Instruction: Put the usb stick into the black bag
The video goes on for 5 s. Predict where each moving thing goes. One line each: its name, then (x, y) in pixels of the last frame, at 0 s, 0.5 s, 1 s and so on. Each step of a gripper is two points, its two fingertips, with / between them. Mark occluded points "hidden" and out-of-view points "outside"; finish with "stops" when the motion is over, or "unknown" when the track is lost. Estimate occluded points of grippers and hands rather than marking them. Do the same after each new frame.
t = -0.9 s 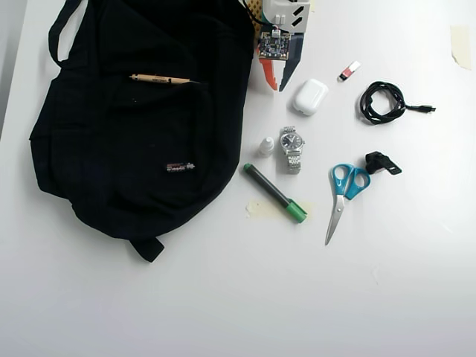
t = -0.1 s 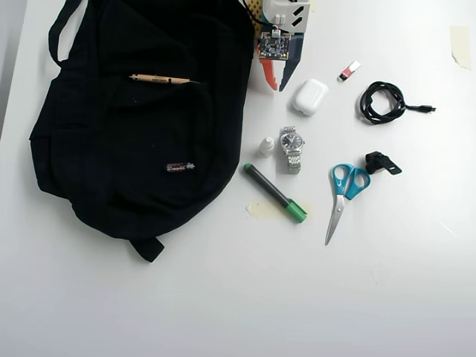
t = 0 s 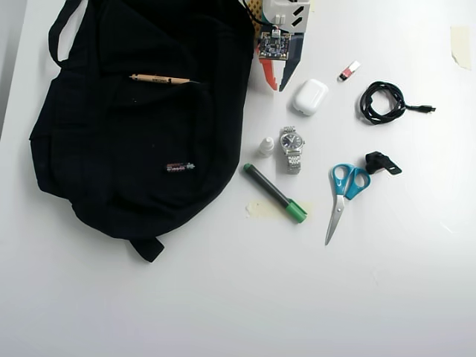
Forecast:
orange and gray gripper: (276, 90)/(280, 91) (277, 92)/(281, 93) (285, 96)/(290, 97) (309, 70)/(315, 71) (339, 51)/(345, 53) (355, 42)/(360, 45) (339, 63)/(344, 67) (348, 65)/(353, 68) (348, 66)/(353, 69) (334, 58)/(354, 70) (329, 62)/(352, 74)

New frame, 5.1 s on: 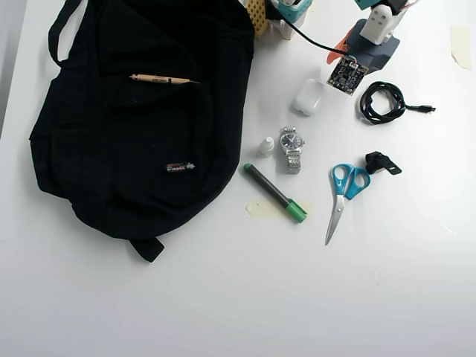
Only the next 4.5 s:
red and silver usb stick: hidden hidden hidden hidden hidden hidden (318, 100) (257, 82) (183, 92) (141, 120)
orange and gray gripper: (328, 63)/(351, 75) (328, 66)/(351, 76) (329, 69)/(351, 77) (340, 70)/(352, 76) (344, 70)/(352, 76) (348, 79)/(358, 84) (327, 97)/(340, 99) (250, 85)/(264, 89) (186, 77)/(195, 83) (155, 86)/(159, 91)

